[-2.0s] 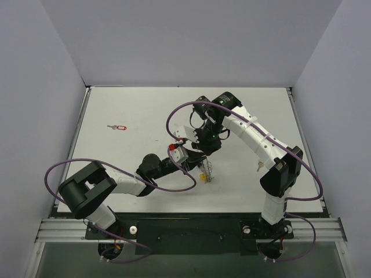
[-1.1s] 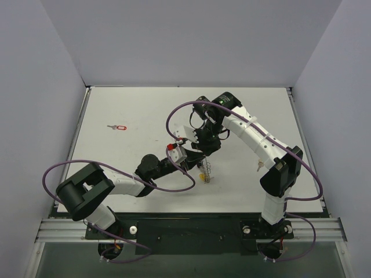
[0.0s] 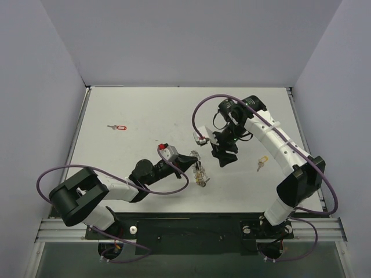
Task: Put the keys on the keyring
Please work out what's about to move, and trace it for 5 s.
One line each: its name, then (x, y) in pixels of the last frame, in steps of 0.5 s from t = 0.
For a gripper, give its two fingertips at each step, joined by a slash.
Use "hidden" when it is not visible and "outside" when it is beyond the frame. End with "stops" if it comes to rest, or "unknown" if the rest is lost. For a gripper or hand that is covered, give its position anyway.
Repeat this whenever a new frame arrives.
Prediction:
large metal keyring with small rings: (199, 169) (194, 166) (187, 171) (188, 177) (193, 171) (191, 160) (189, 161) (185, 164) (180, 164) (182, 168) (182, 165)
robot's left gripper: (197, 158)/(197, 158) (190, 155)/(190, 155) (186, 160)/(186, 160) (189, 165)/(189, 165) (191, 156)/(191, 156) (191, 142)/(191, 142) (190, 143)/(190, 143) (182, 152)/(182, 152) (180, 155)/(180, 155) stops
robot's right gripper: (220, 166)/(216, 156) (223, 160)/(220, 150) (228, 160)/(227, 152) (231, 160)/(229, 151) (232, 160)/(231, 151) (231, 160)/(230, 152) (234, 158)/(235, 151) (257, 151)/(266, 149) (258, 163)/(264, 160) stops

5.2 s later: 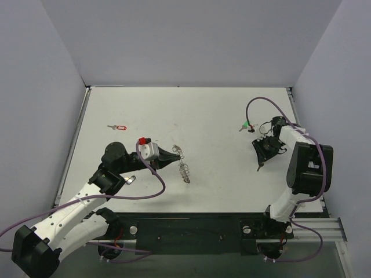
large metal keyring with small rings: (181, 164) (182, 168) (182, 169) (182, 168) (182, 169) (182, 168) (182, 171) (182, 168) (183, 165) (186, 163) (186, 156)
key with yellow tag: (262, 163) (262, 163) (262, 163) (262, 163) (262, 163) (262, 163) (262, 163) (259, 162) (250, 152) (236, 138) (217, 150)
robot's left gripper: (180, 157)/(180, 157) (180, 157)/(180, 157) (180, 157)/(180, 157) (180, 158)/(180, 158) (180, 158)/(180, 158) (180, 158)/(180, 158) (180, 159)/(180, 159) (180, 159)/(180, 159) (180, 158)/(180, 158) (184, 149)/(184, 149) (183, 144)/(183, 144)
robot's right gripper: (260, 163)/(262, 161) (260, 162)/(262, 161) (261, 162)/(262, 161) (260, 161)/(262, 160) (260, 161)/(262, 160) (260, 160)/(262, 159) (260, 161)/(262, 160) (260, 160)/(261, 160) (253, 152)/(253, 151) (236, 136)/(235, 134) (219, 151)/(219, 149)

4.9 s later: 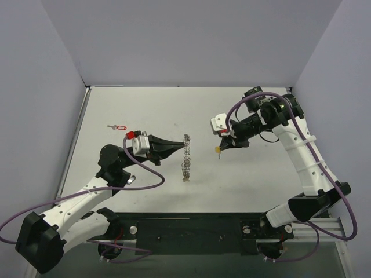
large metal keyring with small rings: (186, 158) (184, 149) (181, 154) (183, 158) (184, 161) stops
key with yellow tag: (219, 151) (209, 144) (199, 146) (194, 149) (189, 151) stops
robot's left gripper: (184, 144)/(184, 144) (182, 138)/(182, 138) (179, 137)/(179, 137) (181, 145)/(181, 145) stops
robot's right gripper: (220, 149)/(220, 147) (210, 141)/(210, 139) (200, 140)/(200, 138) (192, 144)/(192, 143) (190, 147)/(190, 145) stops

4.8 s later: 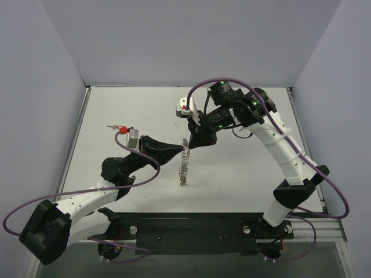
large metal keyring with small rings: (184, 162) (185, 160) (185, 161) (185, 161) (185, 161) (184, 164) (181, 167) (181, 166) (181, 170) (181, 172) (180, 166)
key with yellow tag: (189, 152) (188, 152) (189, 151) (188, 152) (188, 153) (196, 149) (216, 137) hidden hidden hidden hidden
robot's left gripper: (182, 147)/(182, 147) (182, 147)/(182, 147) (183, 148)/(183, 148) (183, 148)/(183, 148) (183, 148)/(183, 148) (182, 151)/(182, 151) (180, 155)/(180, 155) (182, 164)/(182, 164) (179, 163)/(179, 163) stops
robot's right gripper: (189, 148)/(189, 146) (189, 147)/(189, 145) (189, 147)/(188, 145) (188, 147)/(188, 145) (188, 149)/(188, 147) (190, 147)/(190, 145) (217, 140)/(216, 139) (196, 154)/(196, 152) (189, 155)/(189, 154) (189, 159)/(189, 157) (187, 158)/(188, 157)

